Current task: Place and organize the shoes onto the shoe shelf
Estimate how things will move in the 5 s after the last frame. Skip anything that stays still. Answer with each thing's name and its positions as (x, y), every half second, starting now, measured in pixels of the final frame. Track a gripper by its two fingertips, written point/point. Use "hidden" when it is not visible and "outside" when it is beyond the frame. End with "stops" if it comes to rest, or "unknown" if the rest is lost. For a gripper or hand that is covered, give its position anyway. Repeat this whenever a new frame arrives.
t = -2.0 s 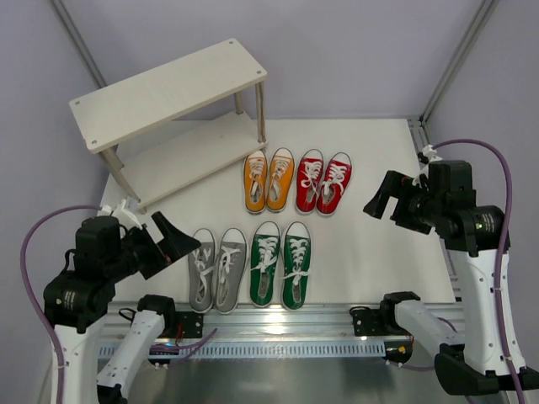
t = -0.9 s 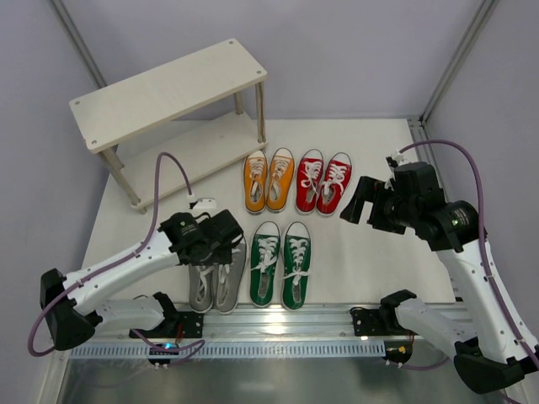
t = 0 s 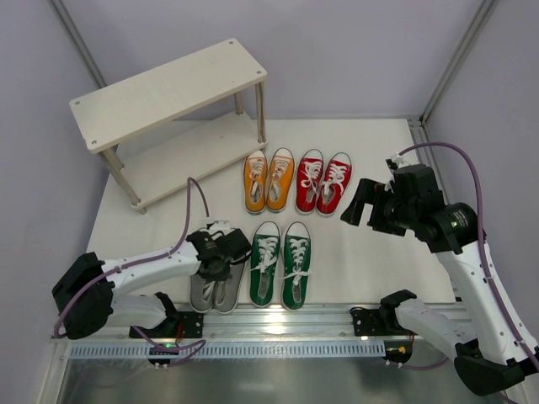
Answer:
grey sneaker: (204, 271) (193, 240) (166, 208) (163, 183) (163, 166) (150, 163) (144, 168) (139, 167) (136, 163) stops
grey sneaker: (230, 271) (222, 236) (197, 201) (190, 178) (190, 159) (177, 157) (171, 165) (165, 162) (163, 157) stops
white two-tier shoe shelf: (174, 125) (174, 125) (174, 125) (174, 124) (173, 123) (169, 118) (169, 118) (169, 117) stops
robot's left gripper: (216, 276)/(218, 276) (204, 236)/(206, 236) (180, 201)/(182, 200) (172, 182)/(174, 181) (173, 160)/(175, 160) (160, 156)/(162, 155) (155, 162)/(157, 161) (144, 160)/(146, 160) (145, 150)/(147, 149) (135, 147)/(163, 138) (197, 154)/(223, 148)
robot's right gripper: (343, 216)/(373, 223) (345, 217)/(375, 224) (344, 220)/(375, 226) (342, 224)/(373, 229) (335, 225)/(365, 229) (331, 224)/(361, 227) (329, 225)/(358, 227) (330, 227)/(359, 230) (330, 230)/(360, 232) (330, 233)/(358, 235) (331, 227)/(359, 231)

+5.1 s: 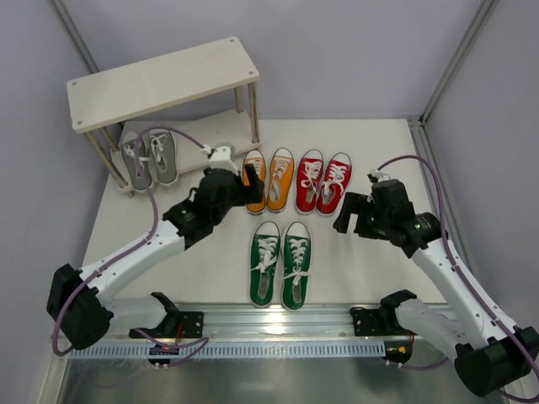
green sneaker: (264, 263) (264, 263) (265, 263) (268, 264) (269, 265) (267, 265) (259, 264) (221, 239) (202, 179) (200, 147) (195, 133)
green sneaker: (296, 265) (296, 265) (296, 265) (296, 265) (297, 266) (296, 266) (285, 264) (248, 240) (227, 179) (225, 145) (220, 126)
robot's left gripper: (237, 185)/(263, 184) (260, 253)/(289, 254) (262, 260)/(293, 262) (271, 257)/(300, 258) (276, 254)/(306, 256) (278, 263)/(287, 262) (276, 266)/(277, 266) (236, 235)/(237, 235) (222, 165)/(223, 165) (216, 142)/(217, 142) (210, 123)/(211, 123)
robot's right gripper: (335, 225)/(364, 230) (343, 230)/(372, 237) (345, 234)/(374, 241) (344, 235)/(373, 242) (344, 235)/(373, 242) (344, 239)/(373, 246) (343, 239)/(372, 245) (342, 238)/(371, 245) (339, 228)/(369, 234) (336, 229)/(366, 232) (334, 227)/(364, 230)

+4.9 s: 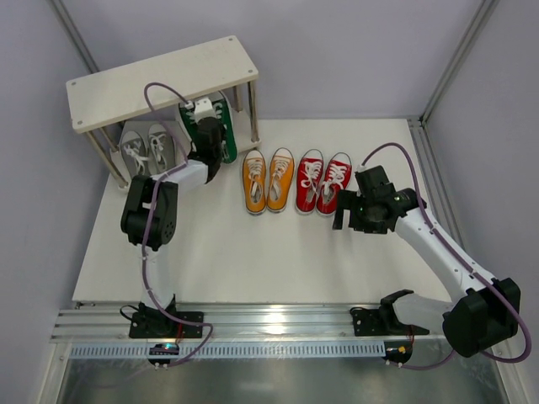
orange sneaker: (254, 182) (254, 182) (254, 182) (254, 182) (255, 182) (255, 184) (232, 175) (141, 87) (99, 97) stops
orange sneaker: (280, 179) (280, 179) (280, 179) (280, 179) (279, 179) (277, 179) (259, 169) (167, 77) (119, 81) (122, 82) (124, 82)
robot's left gripper: (211, 125)/(212, 124) (197, 119)/(214, 112) (207, 132)/(230, 126) (252, 168)/(278, 165) (259, 183)/(272, 181) (263, 187)/(264, 187) (250, 170)/(251, 171) (132, 79)/(133, 78) (99, 88)/(100, 88) (95, 82)/(96, 82) (98, 79)/(100, 79)
robot's right gripper: (335, 227)/(364, 230) (333, 227)/(362, 230) (332, 227)/(361, 231) (334, 223)/(363, 228) (339, 224)/(368, 229) (338, 224)/(368, 229) (339, 224)/(368, 230) (336, 222)/(364, 228) (332, 214)/(361, 219) (329, 211)/(358, 215) (327, 208)/(356, 212)

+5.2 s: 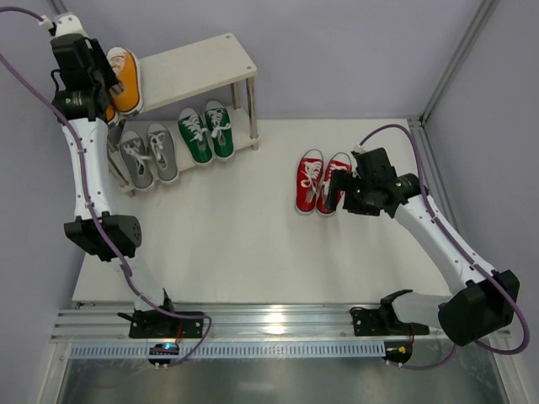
red sneaker: (309, 181) (309, 181) (309, 181) (309, 181) (308, 184) (289, 201) (253, 223) (244, 218) stops
red sneaker: (334, 183) (334, 183) (334, 183) (334, 183) (331, 188) (312, 204) (278, 224) (271, 215) stops
robot's left gripper: (89, 76)/(106, 70) (149, 73)/(180, 66) (281, 149)/(306, 153) (314, 166)/(339, 173) (310, 191)/(327, 197) (293, 216)/(294, 216) (260, 237)/(261, 237) (241, 229)/(268, 218) (244, 227)/(272, 220) (240, 230)/(268, 232) (245, 231)/(270, 235)
robot's right gripper: (326, 207)/(355, 211) (324, 204)/(353, 209) (367, 186)/(399, 201) (366, 200)/(398, 214) (364, 204)/(395, 217) (358, 210)/(390, 221) (328, 224)/(358, 227) (320, 231)/(349, 231) (324, 235)/(353, 236) (328, 241)/(357, 242) (329, 242)/(359, 242)

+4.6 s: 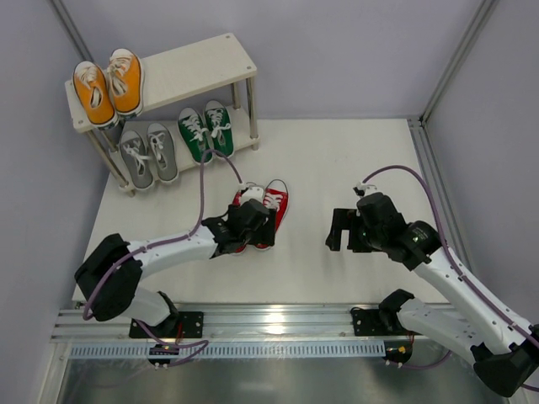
red sneaker: (245, 218) (245, 216) (243, 215) (241, 214) (241, 214) (242, 214) (243, 213) (247, 212) (263, 181) (235, 71) (167, 62)
red sneaker: (271, 215) (271, 215) (271, 215) (271, 215) (271, 215) (271, 215) (271, 215) (270, 212) (289, 189) (269, 70) (201, 57)
robot's left gripper: (245, 230)/(272, 234) (246, 226)/(271, 230) (253, 217)/(277, 220) (241, 215)/(266, 213) (245, 224)/(264, 225) (244, 227)/(261, 230) (246, 220)/(264, 222) (257, 218)/(258, 218) (273, 201)/(274, 201) (246, 74)/(247, 74) (185, 65)/(185, 64)

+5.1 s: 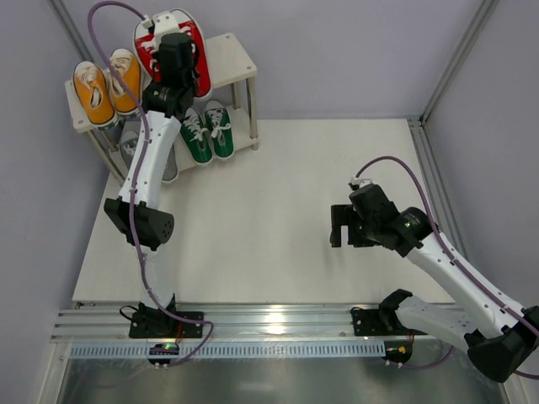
red sneaker: (157, 61) (160, 61) (167, 71) stops
robot's left gripper: (180, 65)/(180, 65) (181, 63)/(182, 63) (173, 54)/(190, 45) (153, 32)/(183, 15) (138, 107)/(172, 96) (149, 193)/(183, 186) (170, 200)/(203, 194) (161, 187)/(194, 176) (136, 198)/(169, 181) stops
robot's right gripper: (332, 240)/(363, 238) (327, 235)/(358, 232) (326, 235)/(357, 232) (323, 233)/(354, 230) (323, 220)/(355, 220) (323, 215)/(355, 217) (324, 188)/(356, 186) (301, 177)/(332, 171) (281, 171)/(309, 166) (273, 175)/(300, 171) (272, 175)/(298, 172)

